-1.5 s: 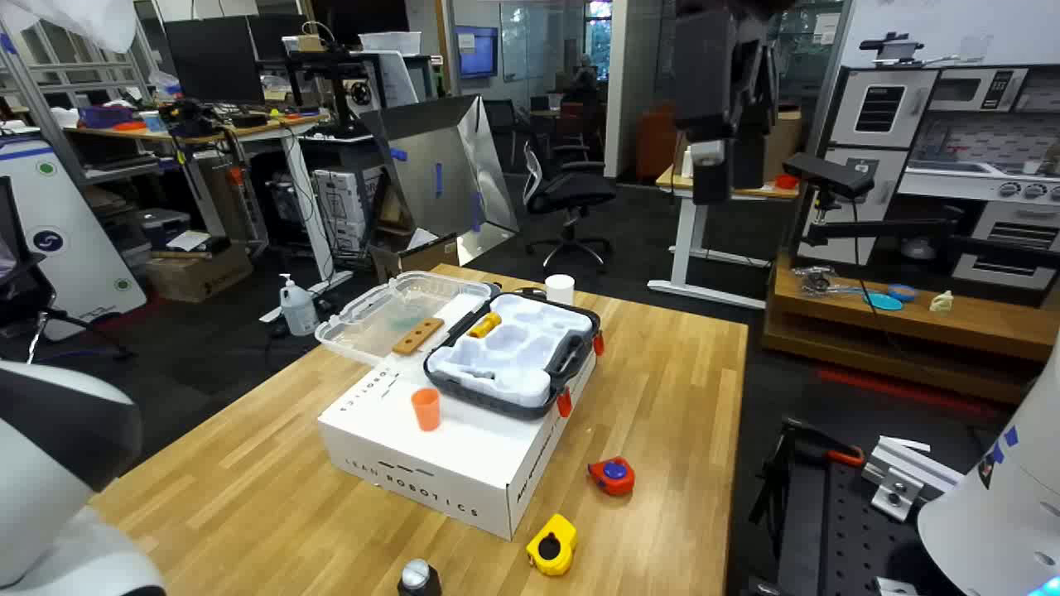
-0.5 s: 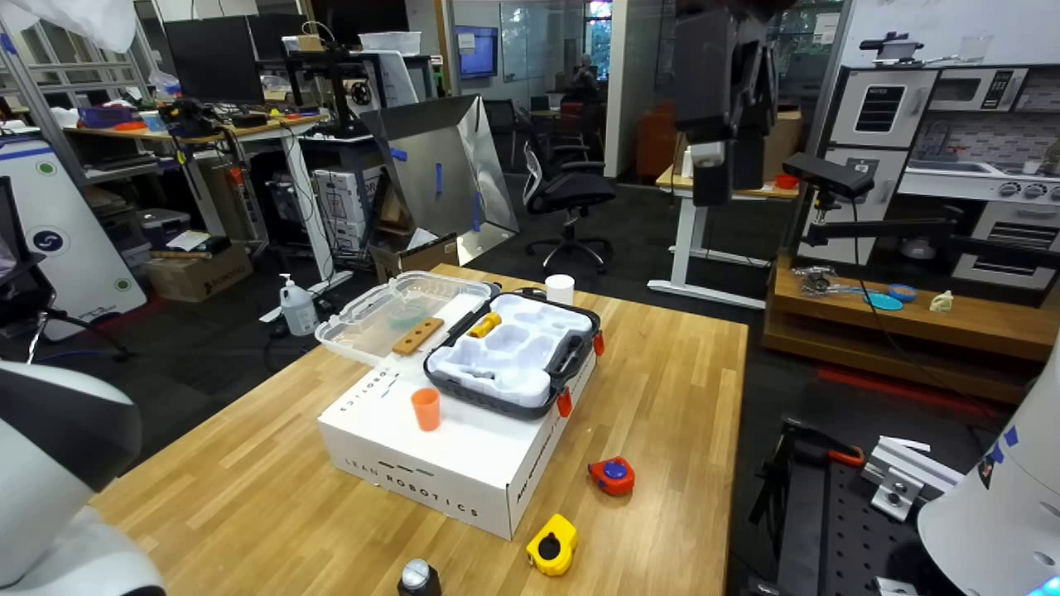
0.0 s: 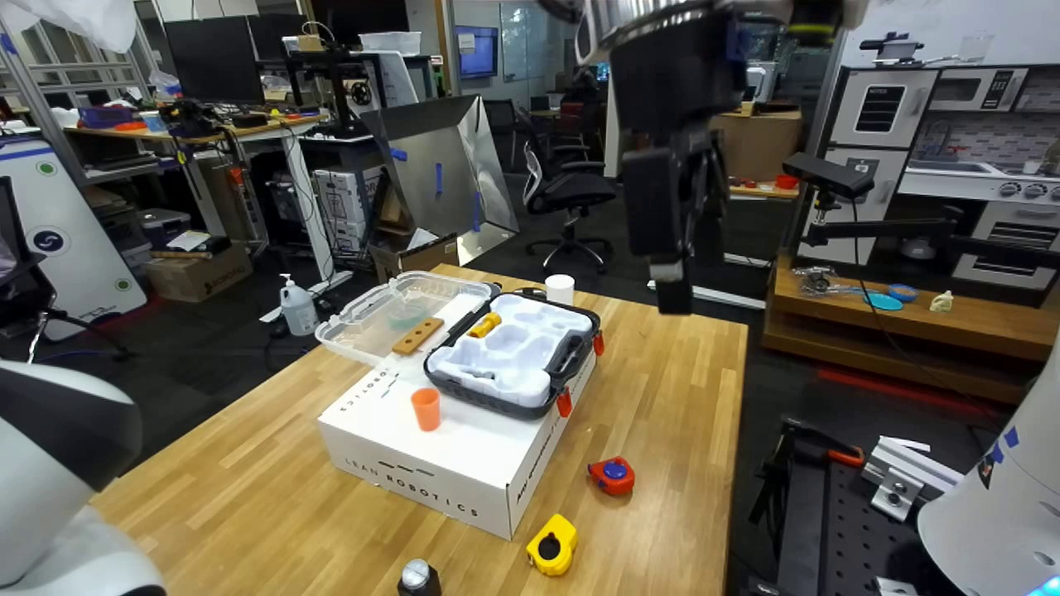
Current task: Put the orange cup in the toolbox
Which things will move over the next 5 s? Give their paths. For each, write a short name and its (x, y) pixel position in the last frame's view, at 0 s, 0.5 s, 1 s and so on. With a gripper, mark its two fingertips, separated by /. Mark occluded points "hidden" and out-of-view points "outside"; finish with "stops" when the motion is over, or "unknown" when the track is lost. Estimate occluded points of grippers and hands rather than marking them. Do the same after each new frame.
gripper: (704, 267)/(674, 309) (672, 313)/(642, 367) (668, 311)/(636, 363) (566, 264)/(522, 303) (533, 265)/(485, 303) (532, 268)/(484, 306) (485, 289)/(436, 327) (467, 306)/(419, 345) (468, 306)/(420, 344) (464, 307)/(416, 345) (454, 332)/(405, 367)

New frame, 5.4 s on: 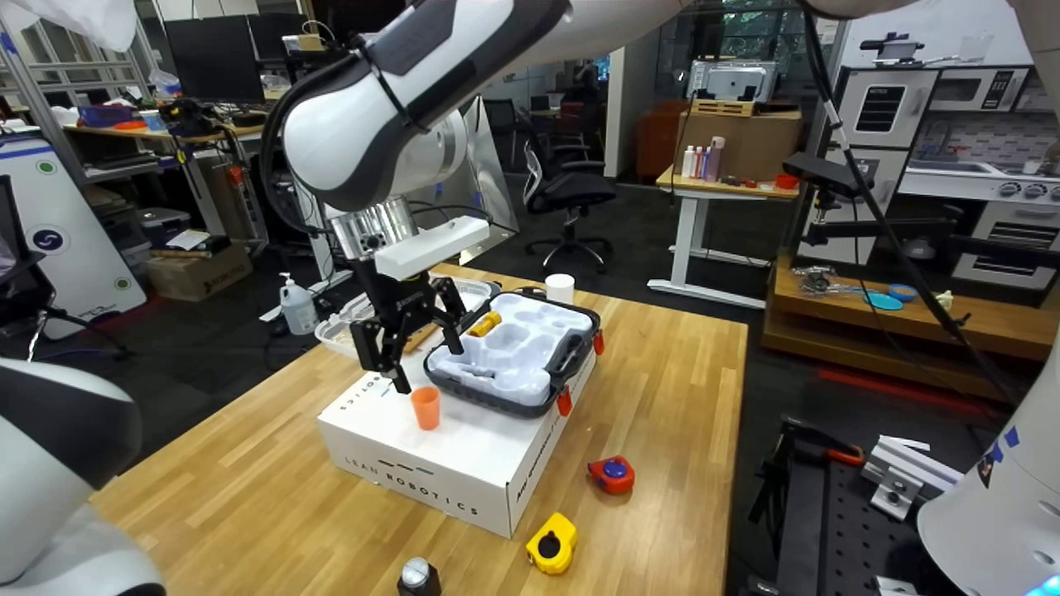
orange cup: (426, 409) (426, 409) (426, 409) (426, 409) (426, 409) (426, 409) (426, 409) (425, 409) (412, 400) (415, 346) (434, 309)
gripper: (454, 354)/(407, 390) (454, 373)/(408, 410) (448, 383)/(403, 420) (449, 373)/(405, 408) (446, 383)/(402, 419) (446, 385)/(404, 422) (441, 384)/(399, 420) (437, 405)/(416, 423) (429, 399)/(410, 416) (413, 335)/(392, 349) (451, 301)/(431, 313)

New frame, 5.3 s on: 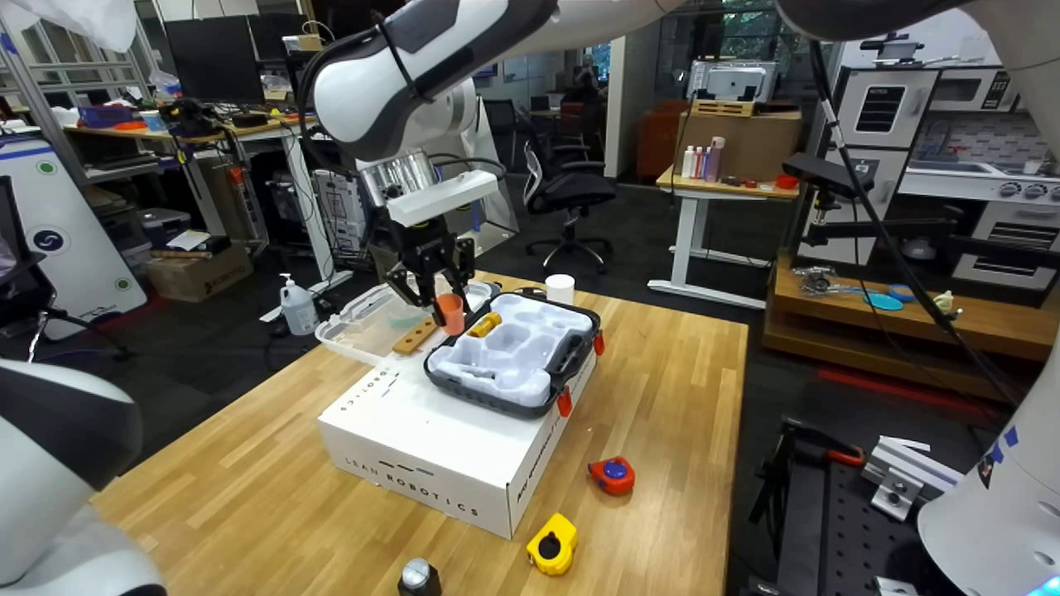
orange cup: (450, 315) (457, 316) (453, 325) (452, 327) (453, 327) (454, 329) (454, 331) (455, 332) (459, 336) (460, 349) (461, 353)
gripper: (463, 311)/(443, 323) (470, 314)/(449, 325) (465, 325)/(443, 336) (464, 328)/(442, 337) (467, 325)/(445, 334) (467, 330)/(444, 338) (469, 331)/(444, 339) (469, 333)/(445, 341) (474, 336)/(451, 343) (474, 353)/(451, 360) (474, 354)/(451, 360)

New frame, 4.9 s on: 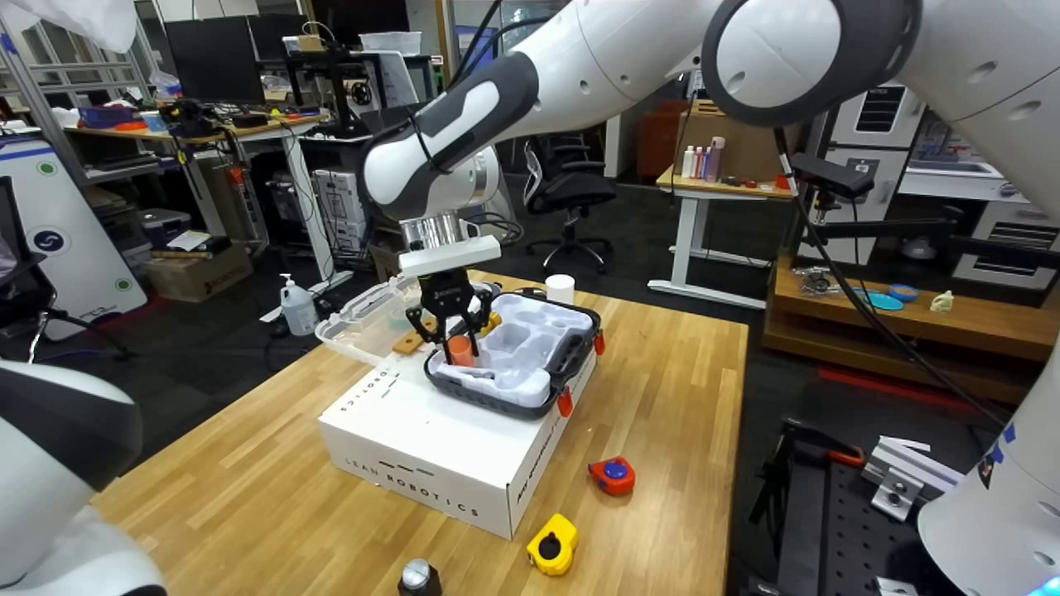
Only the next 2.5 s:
gripper: (474, 355)/(452, 362) (475, 353)/(451, 360) (487, 340)/(438, 353) (474, 300)/(419, 312) (535, 280)/(480, 299) (641, 297)/(587, 325)

